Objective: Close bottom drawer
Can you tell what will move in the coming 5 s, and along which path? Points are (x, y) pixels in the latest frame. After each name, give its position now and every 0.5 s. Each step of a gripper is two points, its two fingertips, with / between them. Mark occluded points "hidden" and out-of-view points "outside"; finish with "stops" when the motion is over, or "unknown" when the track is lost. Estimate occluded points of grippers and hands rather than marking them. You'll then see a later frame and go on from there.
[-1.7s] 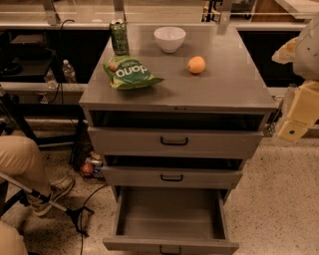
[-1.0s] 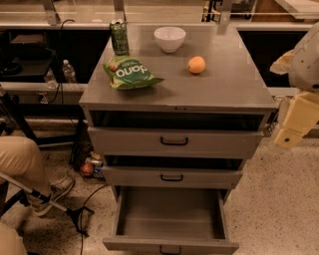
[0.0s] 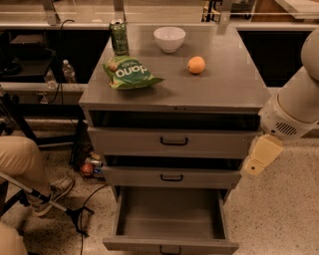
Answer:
robot gripper: (247, 175)/(259, 114) (246, 178)/(258, 119) (241, 192)/(252, 141) (233, 208)/(242, 169) (222, 223)/(230, 194) (219, 230)/(226, 206) (217, 231)/(224, 210) (212, 238)/(216, 224) (208, 242)/(210, 233) (209, 246)/(211, 237) (214, 248)/(215, 240)

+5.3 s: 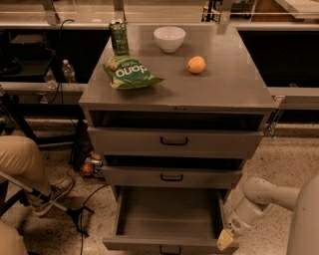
grey drawer with black handle: (170, 221) (170, 221) (170, 221) (170, 221) (170, 221) (170, 221) (170, 221) (170, 218) (170, 218) (170, 216) (170, 214)
robot gripper: (219, 250)/(219, 241) (219, 252)/(219, 244) (219, 253)/(219, 246) (219, 253)/(219, 251) (214, 253)/(216, 253) outside outside (204, 253)/(206, 253) (203, 253)/(205, 253) (201, 253)/(203, 251) (199, 252)/(200, 249)

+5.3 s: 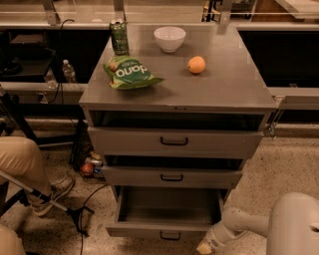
grey drawer with black handle: (170, 213) (170, 212) (170, 211) (170, 209) (170, 208) (170, 207) (170, 204) (170, 203) (170, 199) stops
robot gripper: (198, 251)/(199, 247) (198, 248)/(199, 244) (200, 242)/(201, 238) (199, 238)/(200, 235) (198, 236)/(199, 233) (198, 233)/(199, 230) (198, 229)/(199, 226) (198, 226)/(200, 223) (196, 217)/(197, 214) (195, 215)/(197, 212) (195, 213)/(196, 210)

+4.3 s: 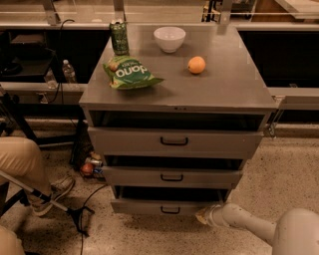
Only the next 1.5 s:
robot gripper: (195, 216)/(197, 213) (195, 214)/(197, 211) (195, 212)/(197, 209) (194, 209)/(195, 206)

